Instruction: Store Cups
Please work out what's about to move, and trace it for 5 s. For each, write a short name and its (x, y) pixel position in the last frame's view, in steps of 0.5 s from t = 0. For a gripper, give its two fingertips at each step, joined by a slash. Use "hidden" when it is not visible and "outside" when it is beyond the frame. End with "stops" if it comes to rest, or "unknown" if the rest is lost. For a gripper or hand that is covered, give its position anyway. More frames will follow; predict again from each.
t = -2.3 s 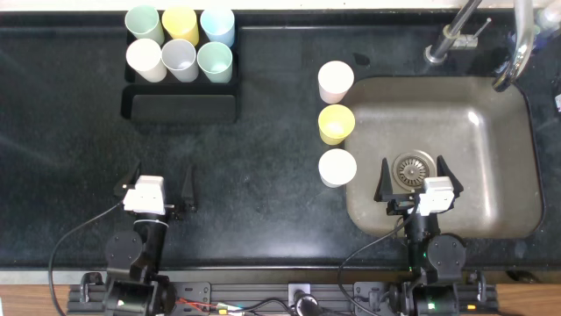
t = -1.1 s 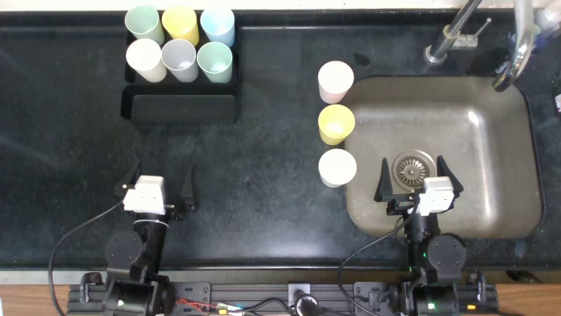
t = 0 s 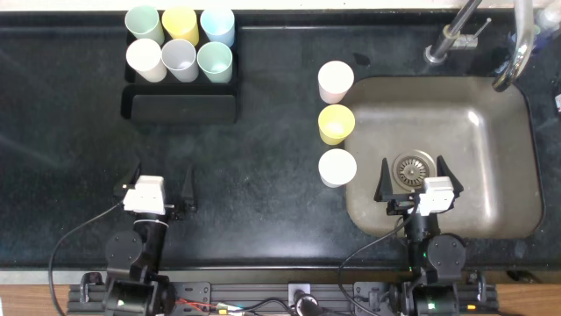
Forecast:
robot's left gripper: (140, 160)/(187, 163) (140, 160)/(187, 163) (145, 158)/(192, 164) (191, 95)/(236, 107) (279, 63)/(322, 78) (288, 63)/(330, 75) (294, 61)/(334, 70) (294, 66)/(333, 74) (294, 70)/(332, 77) (295, 66)/(330, 73) (317, 64)/(317, 64)

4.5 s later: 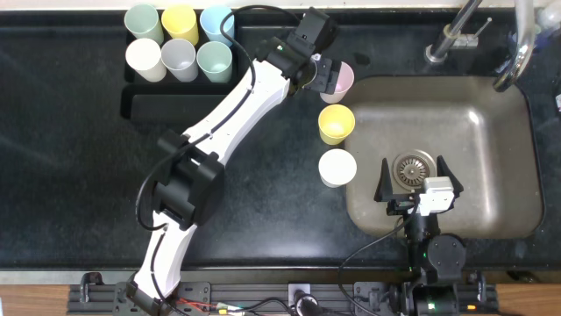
pink cup: (336, 82) (331, 80) (282, 60) (181, 84) (131, 102) (128, 95) (130, 94) (131, 92) (132, 91) (132, 90) (139, 92)
robot's left gripper: (295, 66)/(330, 73) (317, 64)/(317, 64) (274, 59)/(274, 59) (140, 97)/(140, 97) (95, 114)/(95, 114) (101, 104)/(101, 104) (102, 91)/(102, 91) (105, 89)/(105, 89) (108, 91)/(108, 91) (110, 92)/(110, 92) (118, 90)/(118, 90)

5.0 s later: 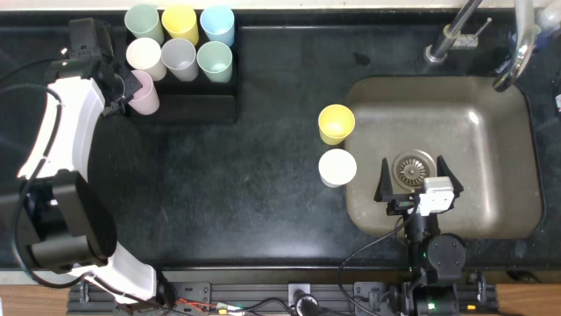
yellow cup: (336, 124) (336, 124) (336, 124) (336, 124) (336, 124) (336, 124) (336, 124) (335, 123) (319, 119) (234, 97) (175, 82)
robot's left gripper: (118, 90)/(118, 90) (112, 99)/(132, 82) (115, 89)/(148, 64) (227, 76)/(269, 75) (287, 104)/(326, 116) (288, 111)/(326, 124) (295, 113)/(332, 126) (297, 115)/(324, 124) (318, 104)/(318, 104) (212, 96)/(212, 96) (143, 84)/(143, 84)

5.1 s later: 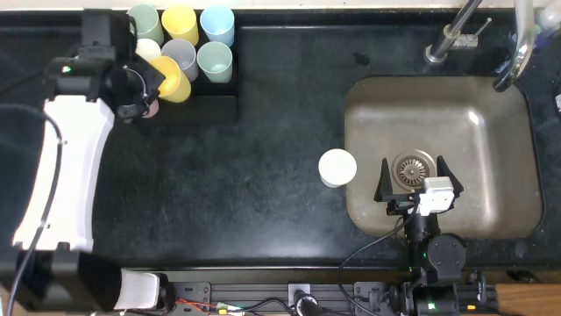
yellow cup: (167, 79) (174, 92) (175, 90) (176, 90) (176, 91) (177, 94) stops
robot's left gripper: (148, 88)/(148, 88) (154, 99)/(154, 99) (160, 96)/(160, 96) (159, 96)/(159, 96) (159, 95)/(159, 95) (153, 103)/(165, 88) (153, 109)/(178, 78) (147, 81)/(192, 57) (105, 145)/(151, 134) (79, 134)/(138, 139) (91, 150)/(146, 152)

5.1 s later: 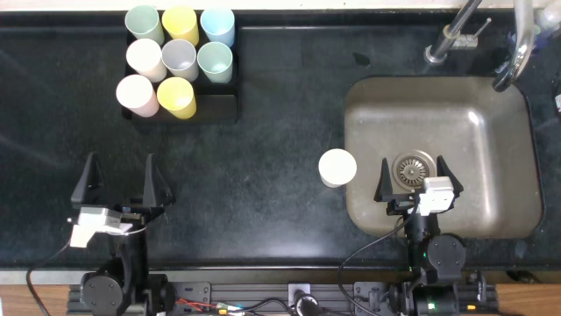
robot's left gripper: (93, 151)/(147, 153) (131, 162)/(174, 159) stops
robot's right gripper: (388, 161)/(439, 158) (388, 161)/(439, 158) (388, 161)/(439, 158) (388, 161)/(439, 158) (388, 161)/(439, 158) (388, 161)/(439, 158) (388, 161)/(439, 158) (387, 160)/(437, 158) (390, 182)/(435, 186) (357, 184)/(404, 195) (353, 192)/(402, 198)

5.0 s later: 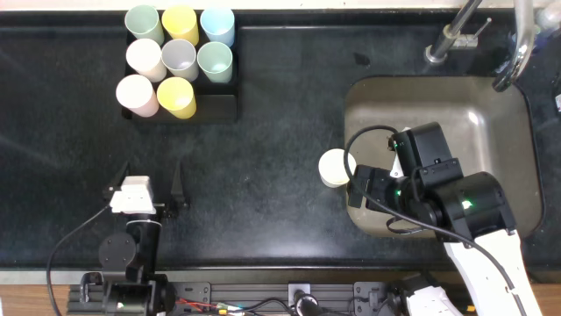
white cup: (337, 168) (337, 168) (337, 168) (337, 168) (337, 168) (339, 166) (341, 165) (318, 161) (256, 82) (228, 91) (216, 90)
robot's right gripper: (353, 192)/(402, 198) (356, 191)/(405, 196) (346, 168)/(393, 170) (342, 166)/(387, 166) (341, 172)/(385, 172) (341, 167)/(384, 166) (361, 166)/(363, 166) (337, 160)/(338, 160) (284, 83)/(284, 83) (251, 87)/(251, 87) (241, 85)/(241, 85)

